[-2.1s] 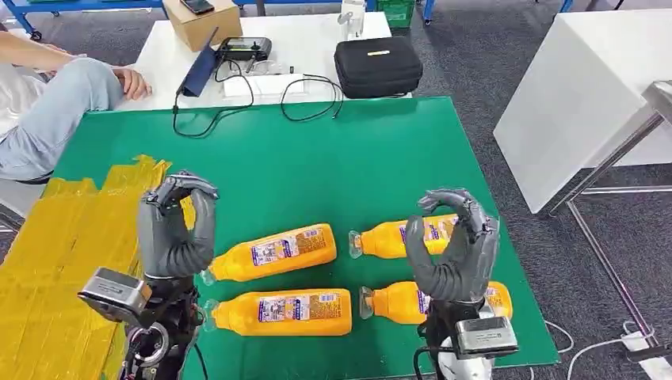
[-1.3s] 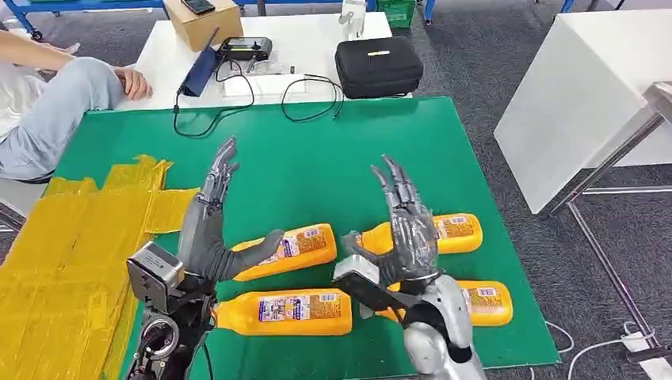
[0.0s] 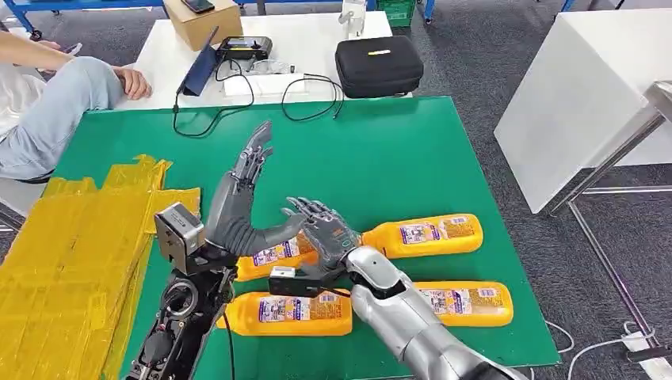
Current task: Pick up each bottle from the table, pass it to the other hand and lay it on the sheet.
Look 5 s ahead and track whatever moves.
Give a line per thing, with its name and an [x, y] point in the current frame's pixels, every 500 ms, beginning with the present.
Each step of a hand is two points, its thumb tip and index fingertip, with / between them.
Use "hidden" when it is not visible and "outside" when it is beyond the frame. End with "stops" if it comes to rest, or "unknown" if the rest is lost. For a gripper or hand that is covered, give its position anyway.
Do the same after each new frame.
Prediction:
orange detergent bottle: [274, 253] [275, 252] [277, 250] [279, 245] [284, 231] [305, 190] [336, 153] [344, 147] [355, 146] [340, 134] [329, 132]
left robot hand: [303, 217]/[270, 122] [306, 217]/[272, 124] [309, 217]/[275, 125] [308, 218]/[274, 128] [305, 219]/[271, 132] [303, 223]/[269, 136] [302, 220]/[268, 137] [302, 220]/[267, 138] [281, 185]/[251, 124] [279, 180]/[248, 121] [280, 187]/[252, 126]
right robot hand: [297, 272]/[282, 210] [298, 270]/[291, 216] [300, 268]/[300, 221] [303, 265]/[306, 222] [309, 255]/[312, 215] [322, 228]/[335, 185] [349, 211]/[370, 161] [354, 206]/[379, 160] [350, 211]/[387, 166] [334, 215]/[384, 156] [333, 211]/[376, 154]

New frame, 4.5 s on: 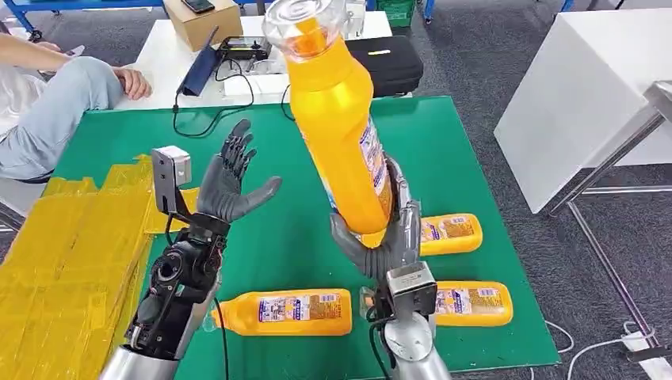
orange detergent bottle: [340, 134] [329, 132] [385, 123] [375, 132] [320, 155] [266, 177] [248, 181] [243, 180] [185, 142] [147, 133] [135, 165]
left robot hand: [279, 180]/[248, 121] [280, 187]/[252, 126] [278, 188]/[251, 127] [277, 192]/[253, 130] [277, 196]/[257, 134] [277, 201]/[261, 138] [271, 198]/[260, 145] [266, 196]/[256, 146] [224, 157]/[205, 126] [169, 156]/[151, 106] [154, 185]/[142, 136]
right robot hand: [334, 215]/[384, 156] [333, 211]/[376, 154] [374, 191]/[421, 149] [368, 196]/[410, 155] [331, 216]/[362, 168] [293, 236]/[314, 181] [281, 240]/[299, 183] [278, 239]/[295, 182] [282, 235]/[316, 162] [297, 227]/[345, 147] [302, 226]/[351, 145]

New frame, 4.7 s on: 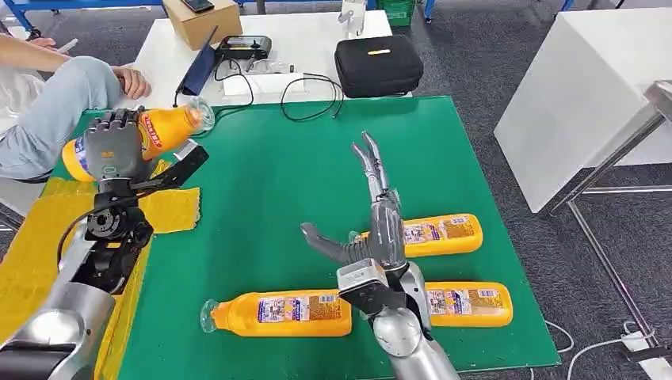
orange detergent bottle: [136, 140] [133, 183] [145, 212] [141, 223] [142, 223] [145, 215] [146, 218] [146, 219] stops
orange detergent bottle: [281, 313] [281, 313] [281, 313] [281, 313] [281, 313] [281, 313] [281, 313] [280, 310] [279, 308] [293, 284] [299, 273]
left robot hand: [155, 163]/[138, 109] [152, 199]/[145, 154] [160, 226]/[160, 187] [159, 235]/[158, 197] [163, 231]/[160, 190] [189, 220]/[180, 167] [197, 212]/[184, 159] [200, 210]/[182, 158] [198, 222]/[177, 172] [195, 226]/[171, 177] [193, 229]/[167, 181]
right robot hand: [302, 225]/[352, 144] [302, 227]/[351, 146] [298, 229]/[345, 146] [294, 229]/[338, 147] [287, 237]/[318, 153] [285, 252]/[302, 170] [285, 301]/[272, 232] [287, 330]/[258, 271] [291, 336]/[257, 283] [302, 313]/[273, 263] [307, 301]/[281, 254]
person's left hand: [55, 41]/[57, 61] [57, 42]/[57, 61] [57, 43]/[57, 61] [57, 43]/[57, 61] [57, 43]/[57, 61] [56, 44]/[55, 62] [50, 45]/[55, 62] [48, 45]/[55, 62] [46, 45]/[55, 63] [54, 52]/[52, 75] [59, 57]/[57, 75]

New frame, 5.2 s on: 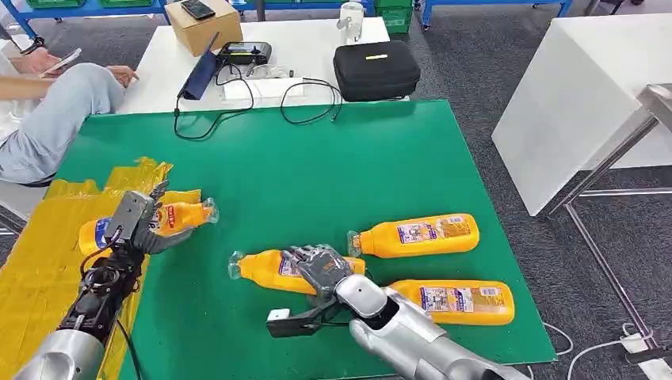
orange detergent bottle: [147, 224] [147, 224] [149, 227] [155, 227] [159, 228] [150, 163] [144, 139] [137, 115] [134, 106] stops
orange detergent bottle: [299, 272] [317, 251] [315, 233] [316, 192] [337, 183] [340, 190] [305, 198] [269, 207] [247, 212] [237, 214] [233, 213]
orange detergent bottle: [443, 301] [456, 302] stops
left robot hand: [192, 230]/[167, 182] [193, 230]/[168, 182] [209, 224]/[183, 179] [228, 224]/[203, 178] [251, 227]/[246, 175] [271, 224]/[271, 151] [277, 232]/[281, 155] [284, 240]/[290, 158] [280, 242]/[286, 163] [271, 241]/[275, 167] [267, 238]/[261, 187]
right robot hand: [308, 300]/[282, 253] [317, 276]/[301, 230] [313, 261]/[305, 210] [310, 227]/[332, 174] [321, 218]/[356, 169] [326, 225]/[361, 178] [300, 240]/[326, 182] [274, 255]/[291, 186] [256, 261]/[267, 189] [248, 261]/[257, 192] [245, 259]/[253, 192]
person's right hand: [118, 80]/[138, 78] [60, 71]/[68, 76] [51, 85]/[61, 88] [57, 63]/[61, 80] [125, 219]/[116, 241] [117, 133]/[124, 171] [120, 130]/[132, 159] [123, 126]/[140, 147] [71, 80]/[86, 91] [50, 76]/[58, 84] [44, 83]/[50, 91]
person's left hand: [60, 59]/[61, 71] [65, 54]/[61, 67] [59, 56]/[56, 70] [63, 57]/[55, 73] [59, 69]/[51, 84] [58, 72]/[50, 88] [59, 69]/[51, 86] [61, 66]/[52, 84] [62, 60]/[55, 78] [55, 48]/[57, 68] [56, 48]/[58, 65]

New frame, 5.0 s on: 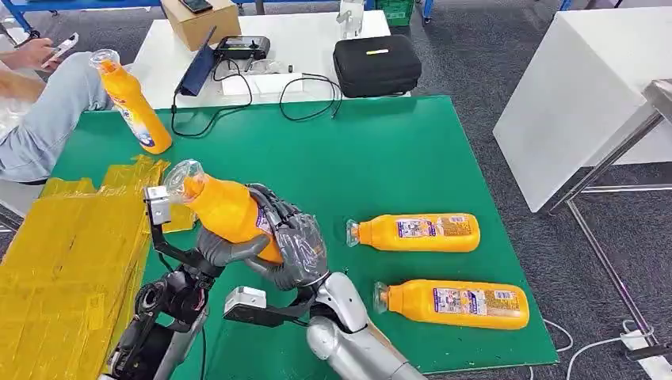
orange detergent bottle: [233, 213] [234, 210] [227, 193] [184, 165] [144, 156] [131, 193] [126, 225] [127, 225] [132, 230] [155, 230] [161, 232]
left robot hand: [267, 238]/[261, 187] [272, 236]/[264, 183] [255, 208]/[245, 165] [218, 172]/[202, 146] [178, 173]/[166, 135] [160, 215]/[157, 170] [156, 244]/[154, 202] [162, 237]/[150, 196] [174, 228]/[153, 191] [193, 218]/[169, 161] [203, 215]/[174, 147]
right robot hand: [245, 259]/[253, 192] [246, 258]/[255, 187] [273, 247]/[311, 173] [304, 237]/[362, 165] [351, 224]/[426, 154] [399, 214]/[485, 148] [417, 212]/[503, 150] [412, 212]/[495, 147] [409, 208]/[489, 142] [415, 212]/[493, 149] [423, 207]/[488, 143]
person's right hand: [44, 83]/[50, 91] [38, 89]/[44, 99] [41, 90]/[47, 99] [41, 91]/[48, 99] [39, 94]/[45, 102] [35, 99]/[42, 107] stops

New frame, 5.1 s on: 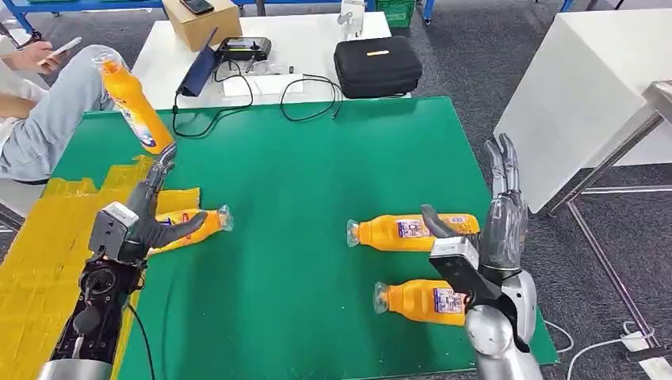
orange detergent bottle: [162, 232] [162, 226] [162, 226] [161, 226] [161, 226] [161, 227] [161, 227] [156, 219] [123, 173] [91, 126] [77, 109]
orange detergent bottle: [417, 233] [417, 233] [417, 233] [417, 233] [417, 233] [414, 229] [403, 221] [392, 217] [354, 200] [317, 183] [290, 184]
left robot hand: [205, 214]/[174, 145] [214, 219]/[187, 139] [223, 222]/[201, 129] [225, 225]/[204, 128] [226, 227]/[206, 131] [231, 231]/[211, 138] [237, 234]/[218, 142] [243, 237]/[225, 146] [268, 239]/[250, 158] [293, 241]/[275, 170] [306, 238]/[284, 175]
right robot hand: [424, 206]/[487, 141] [434, 205]/[467, 147] [444, 210]/[437, 162] [436, 236]/[421, 189] [434, 254]/[421, 213] [435, 249]/[429, 204] [421, 243]/[416, 204] [411, 241]/[409, 201] [370, 235]/[378, 190] [328, 228]/[348, 178] [301, 233]/[323, 181]
person's right hand: [34, 101]/[40, 109] [34, 100]/[41, 108] [36, 99]/[42, 107] [35, 98]/[42, 107] [37, 95]/[44, 103] [54, 98]/[60, 105] [101, 166]/[100, 180] [132, 207]/[127, 225] [114, 176]/[119, 193] [96, 146]/[111, 161] [87, 133]/[107, 150]
person's left hand: [51, 46]/[59, 64] [52, 45]/[60, 64] [56, 44]/[62, 63] [63, 43]/[62, 63] [64, 41]/[64, 61] [63, 37]/[69, 58] [66, 42]/[73, 66] [67, 41]/[76, 65] [58, 39]/[66, 57] [50, 36]/[56, 50] [46, 33]/[51, 45]

